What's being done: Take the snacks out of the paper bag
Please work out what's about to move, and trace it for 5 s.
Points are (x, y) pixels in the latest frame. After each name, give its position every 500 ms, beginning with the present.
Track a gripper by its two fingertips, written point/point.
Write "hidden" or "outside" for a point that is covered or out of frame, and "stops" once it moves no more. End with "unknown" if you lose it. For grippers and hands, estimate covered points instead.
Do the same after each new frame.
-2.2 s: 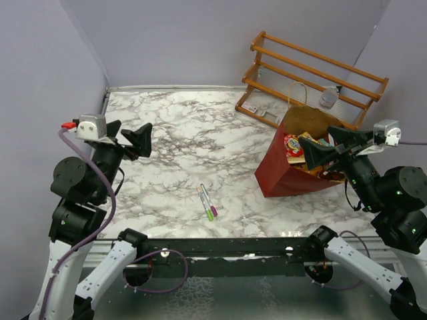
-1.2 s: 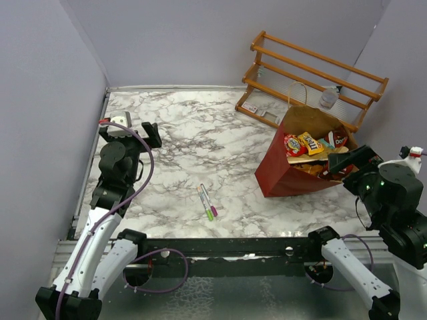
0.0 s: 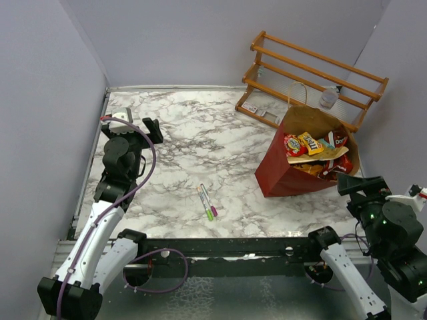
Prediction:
red paper bag: (304, 155) (304, 154) (304, 154) (303, 153) (303, 153) (304, 156) (307, 160) (307, 160) (292, 154) (273, 145) (281, 145)
small red snack packet: (294, 146) (294, 146) (294, 145) (293, 144) (293, 144) (294, 147) (296, 150) (296, 150) (281, 145) (261, 139) (268, 144)
red Doritos bag: (336, 153) (335, 153) (334, 153) (334, 150) (334, 150) (336, 154) (338, 157) (338, 157) (319, 142) (291, 121) (283, 117)
orange snack bag: (310, 169) (310, 169) (310, 168) (309, 166) (309, 166) (310, 169) (312, 172) (312, 172) (299, 161) (285, 146) (297, 143)
gold snack bag: (318, 156) (318, 156) (318, 155) (317, 153) (316, 153) (317, 155) (320, 158) (320, 158) (303, 148) (282, 132) (286, 129)
robot's left gripper: (130, 124)/(156, 119) (131, 124)/(156, 119) (132, 124)/(157, 119) (139, 124)/(163, 120) (221, 118)/(236, 118) (275, 96)/(288, 98) (287, 92)/(298, 92) (298, 96)/(301, 96) (280, 96)/(280, 96) (256, 103)/(256, 103) (259, 115)/(259, 115)
robot's right gripper: (342, 172)/(352, 189) (338, 158)/(342, 171) (344, 158)/(346, 162) (341, 151)/(341, 151) (342, 157)/(342, 157) (344, 161)/(344, 161) (348, 163)/(348, 163) (349, 164)/(349, 164) (340, 144)/(340, 144) (315, 115)/(315, 115) (325, 95)/(325, 95)

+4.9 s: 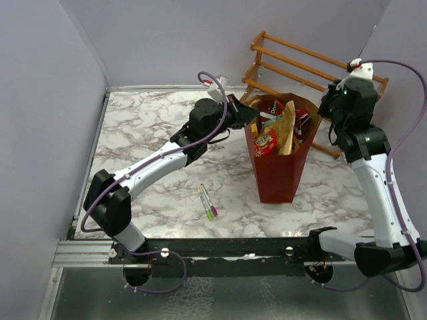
red paper bag: (280, 145) (285, 143) (271, 155) (260, 164) stops
small red snack packet: (266, 143) (276, 151) (259, 166) (242, 178) (237, 180) (239, 179) (236, 177) (224, 169) (210, 161) (179, 155) (165, 134)
red Doritos bag: (286, 117) (275, 117) (260, 131) (250, 140) stops
orange snack bag: (294, 143) (306, 147) (289, 157) (268, 168) (261, 172) stops
gold snack bag: (286, 129) (288, 132) (268, 149) (246, 165) (239, 171) (241, 169) stops
robot's left gripper: (258, 110)/(258, 110) (266, 139)/(266, 139) (239, 159)/(240, 159) (213, 159)/(229, 160) (211, 163)/(225, 163) (224, 176)/(233, 175) (239, 186)/(246, 186) (239, 183)/(240, 183) (212, 169)/(212, 169) (183, 162)/(183, 162) (177, 152)/(177, 152)
robot's right gripper: (325, 96)/(325, 96) (319, 91)/(319, 91) (286, 118)/(286, 118) (280, 123)/(280, 123) (282, 122)/(282, 122) (286, 120)/(286, 120) (286, 121)/(286, 121) stops

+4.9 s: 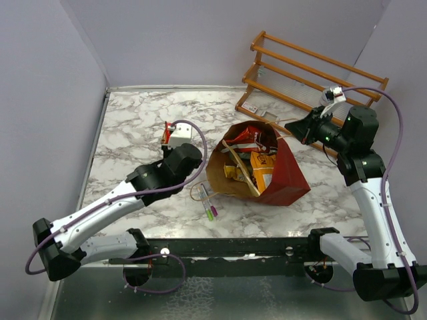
small red snack packet: (167, 135) (149, 122) (132, 115) (131, 119) (130, 122) stops
robot's left gripper: (179, 154)/(179, 154) (159, 134)/(159, 134) (136, 124)/(136, 124) (135, 129)/(141, 132) (148, 137)/(170, 136) (195, 147)/(211, 145) (228, 126)/(241, 144) (239, 127)/(245, 143) (232, 133)/(238, 154) (240, 133)/(243, 155) (242, 130)/(246, 150)

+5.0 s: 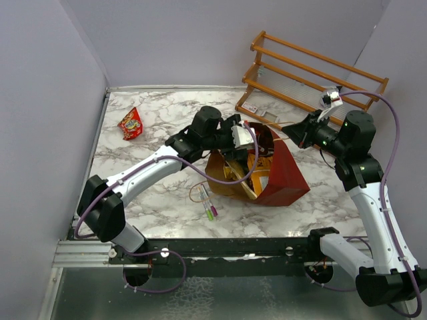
red Doritos bag: (247, 141) (247, 141) (248, 141) (248, 138) (235, 132) (202, 126) (152, 127) (110, 153) (114, 157) (123, 165) (124, 167)
robot's left gripper: (242, 130)/(246, 150) (242, 134)/(246, 148) (245, 139)/(245, 139) (240, 130)/(240, 130) (202, 123)/(202, 123) (182, 121)/(182, 121) (128, 136)/(128, 136) (102, 151)/(102, 151) (111, 155)/(113, 155) (136, 159)/(156, 150) (172, 155)/(189, 150)

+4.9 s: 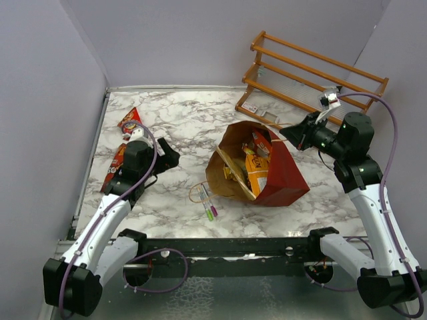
orange snack bag: (257, 172) (257, 172) (257, 172) (257, 172) (257, 173) (258, 174) (260, 171) (255, 160) (225, 139) (183, 109) (176, 104)
robot's left gripper: (159, 160)/(178, 153) (206, 143)/(219, 140) (242, 155)/(258, 150) (241, 162)/(257, 154) (245, 166)/(261, 159) (255, 170)/(265, 166) (261, 167)/(261, 167) (257, 154)/(257, 154) (234, 133)/(234, 133) (184, 93)/(184, 93) (173, 82)/(173, 82)

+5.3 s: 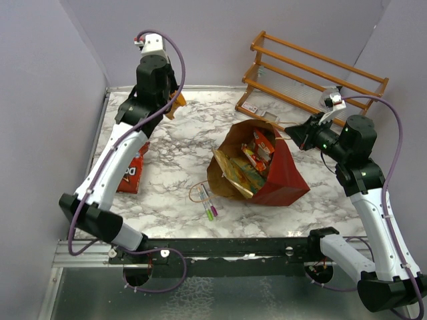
orange snack bag: (172, 101) (177, 93) (183, 98) (178, 114) (175, 117) stops
gold snack bag: (238, 173) (238, 173) (238, 173) (238, 173) (238, 174) (239, 174) (240, 175) (242, 175) (244, 172) (248, 164) (250, 160)
robot's left gripper: (168, 72)/(168, 72) (180, 62)/(180, 62) (160, 110)/(160, 110) (155, 115)/(166, 107) (161, 124)/(176, 118) (197, 152)/(210, 149) (220, 176)/(237, 167) (230, 175)/(242, 168) (233, 174)/(237, 172) (243, 154)/(243, 154) (243, 125)/(243, 125)

